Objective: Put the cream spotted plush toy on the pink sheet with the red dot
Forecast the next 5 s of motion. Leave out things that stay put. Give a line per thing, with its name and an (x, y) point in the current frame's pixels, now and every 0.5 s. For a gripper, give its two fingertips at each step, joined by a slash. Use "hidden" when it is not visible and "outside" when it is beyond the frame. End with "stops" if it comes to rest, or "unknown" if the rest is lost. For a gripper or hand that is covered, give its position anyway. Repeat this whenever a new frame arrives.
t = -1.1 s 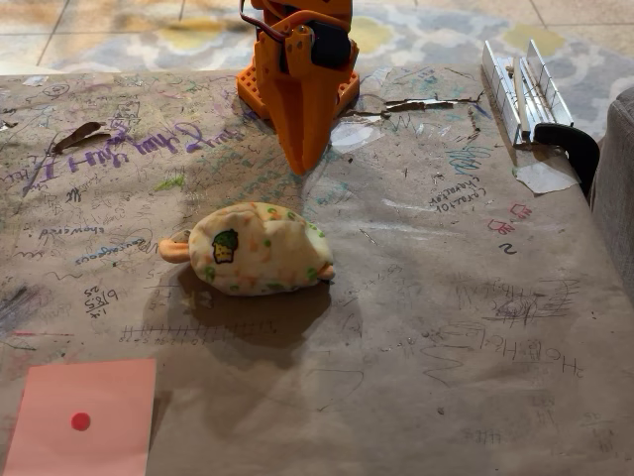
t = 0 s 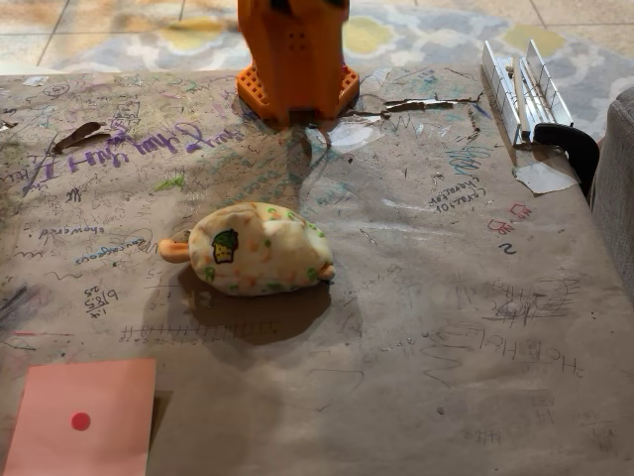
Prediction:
cream spotted plush toy: (256, 249) (255, 252) (253, 260) (246, 244) hidden hidden hidden hidden (212, 357) stops
gripper: (290, 137)/(310, 131) (219, 187)/(283, 195) (208, 284)/(252, 291) (219, 235)/(222, 235) outside outside outside outside outside outside (194, 157)/(194, 157)

